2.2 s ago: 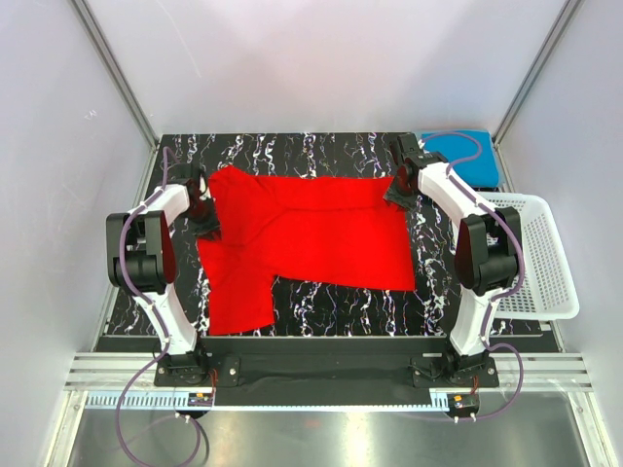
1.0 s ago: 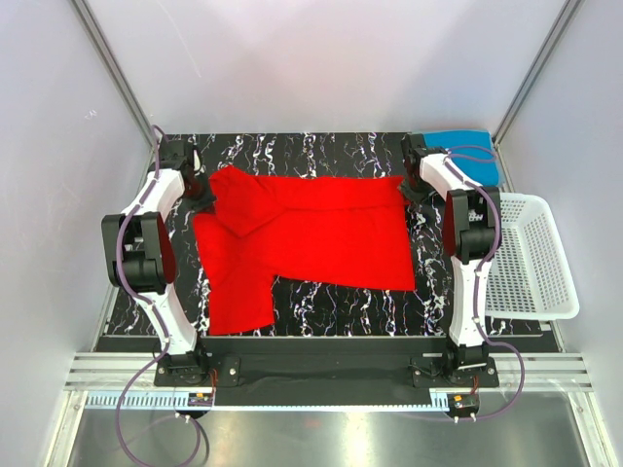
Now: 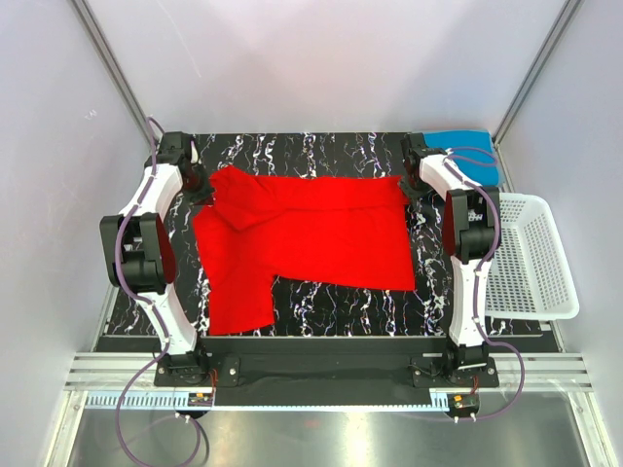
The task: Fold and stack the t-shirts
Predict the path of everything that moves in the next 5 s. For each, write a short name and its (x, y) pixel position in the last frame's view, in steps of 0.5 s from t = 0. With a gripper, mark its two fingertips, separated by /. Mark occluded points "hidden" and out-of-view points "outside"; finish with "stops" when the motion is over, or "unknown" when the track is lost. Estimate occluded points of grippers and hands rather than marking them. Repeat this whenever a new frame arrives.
red t-shirt: (298, 242) (298, 242) (298, 242) (298, 242) (298, 242) (297, 238) (297, 238) (298, 233) (300, 221) (301, 221) (300, 230)
left gripper: (210, 204)/(213, 201) (210, 204)/(213, 201) (210, 204)/(213, 201) (210, 204)/(213, 201) (205, 177)/(208, 175) (196, 149)/(199, 146) (195, 152)/(198, 149) (195, 137)/(198, 134) (204, 120)/(206, 118) (209, 128)/(211, 125) (204, 162)/(206, 159)
right gripper: (398, 184)/(407, 198) (398, 188)/(407, 200) (400, 184)/(408, 198) (400, 191)/(406, 201) (399, 183)/(404, 192) (397, 174)/(402, 180) (398, 165)/(402, 170) (397, 146)/(399, 149) (401, 131)/(404, 134) (401, 135)/(404, 139) (400, 157)/(403, 161)

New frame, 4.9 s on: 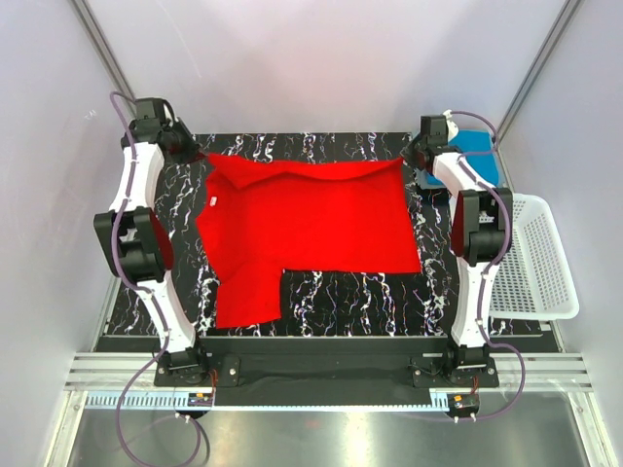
left gripper: (204, 157)/(206, 154) (205, 195)/(207, 192) (204, 211)/(207, 208) (200, 205)/(203, 202) (199, 217)/(202, 214) (198, 224)/(205, 219) (202, 208)/(216, 199) (213, 190)/(226, 182) (213, 192)/(222, 185) (206, 197)/(219, 188) (232, 212)/(251, 212)
right gripper: (400, 156)/(403, 160) (401, 169)/(404, 174) (400, 182)/(403, 187) (400, 184)/(403, 189) (401, 185)/(404, 190) (400, 187)/(405, 194) (394, 181)/(402, 189) (387, 178)/(397, 184) (394, 175)/(401, 182) (387, 169)/(398, 179) (336, 192)/(351, 197)

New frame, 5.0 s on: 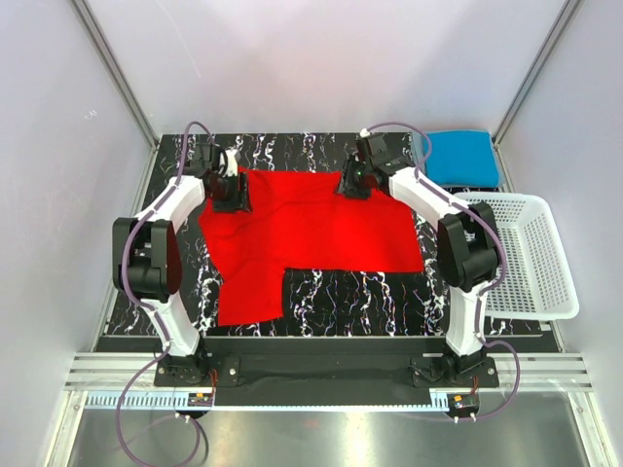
left gripper: (232, 211)/(251, 211) (237, 224)/(244, 222) (238, 225)/(245, 224) (240, 227)/(245, 226) (246, 229)/(258, 225) (226, 204)/(241, 195) (217, 189)/(232, 180) (214, 183)/(226, 174) (217, 182)/(227, 176) (219, 185)/(225, 180) (215, 189)/(220, 185)
right gripper: (336, 193)/(350, 197) (343, 184)/(356, 190) (343, 185)/(356, 191) (343, 187)/(356, 193) (342, 188)/(356, 194) (332, 193)/(345, 200) (289, 216)/(300, 224) (252, 225)/(263, 233) (249, 226)/(259, 233) (248, 230)/(256, 234) (249, 226)/(255, 229)

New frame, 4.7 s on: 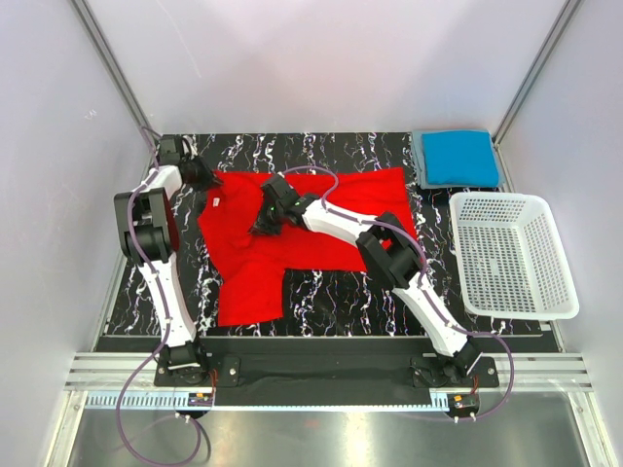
left gripper: (219, 186)/(224, 182) (213, 191)/(218, 187) (209, 201)/(214, 197) (207, 195)/(216, 187) (216, 182)/(226, 175) (214, 177)/(225, 169) (215, 173)/(229, 165) (222, 176)/(236, 166) (232, 186)/(243, 178) stops
right gripper: (248, 231)/(255, 234) (249, 224)/(255, 227) (257, 231)/(263, 233) (290, 210)/(300, 214) (360, 179)/(370, 184) (388, 176)/(397, 182) (389, 174)/(399, 181) (393, 171)/(404, 180) (393, 176)/(405, 188) (394, 182)/(405, 196) (396, 185)/(408, 200)

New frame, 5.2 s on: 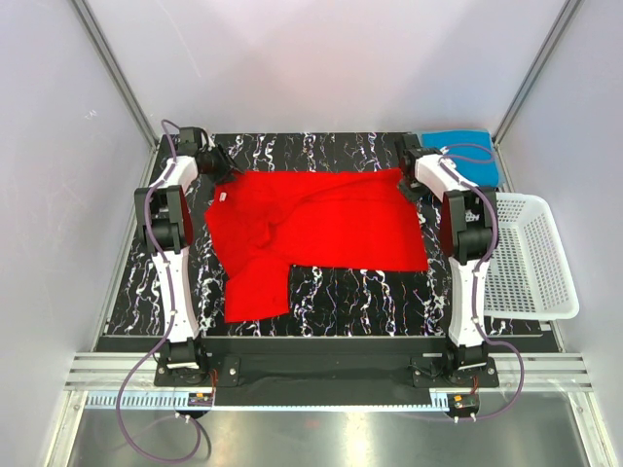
left gripper: (234, 180)/(244, 173) (234, 179)/(244, 172) (234, 179)/(244, 172) (234, 179)/(244, 172) (234, 179)/(244, 172) (232, 180)/(242, 172) (228, 179)/(239, 170) (222, 189)/(234, 178) (224, 226)/(237, 215) (217, 234)/(231, 222) (221, 238)/(233, 226)
right gripper: (397, 186)/(409, 200) (401, 181)/(413, 197) (403, 187)/(415, 200) (402, 185)/(414, 198) (397, 176)/(410, 187) (401, 171)/(412, 180) (406, 171)/(415, 181) (391, 172)/(402, 181) (303, 192)/(318, 197) (259, 235)/(277, 238) (249, 227)/(262, 231)

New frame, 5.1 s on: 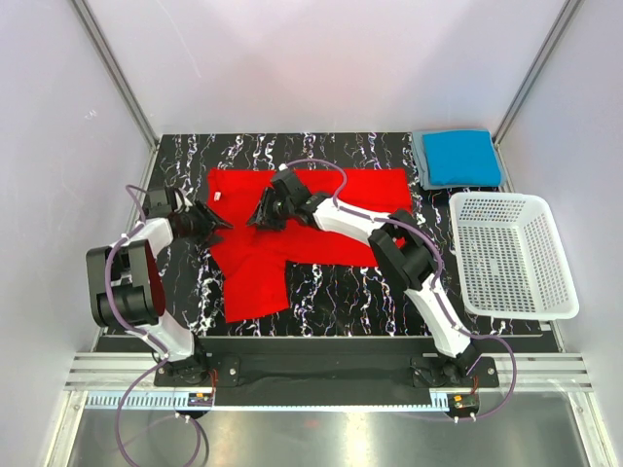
left gripper: (222, 239)/(234, 227) (231, 246)/(241, 231) (238, 236)/(246, 221) (238, 217)/(243, 211) (239, 205)/(242, 201) (238, 202)/(241, 199) (237, 201)/(240, 198) (236, 202)/(239, 199) (236, 202)/(238, 199) (236, 204)/(239, 201) (233, 210)/(236, 207)
right gripper: (246, 225)/(258, 230) (251, 213)/(261, 218) (249, 215)/(259, 220) (253, 218)/(264, 224) (261, 223)/(273, 226) (257, 227)/(269, 228) (250, 231)/(261, 230) (247, 234)/(257, 233) (248, 235)/(258, 233) (254, 236)/(261, 234) (264, 238)/(271, 235)

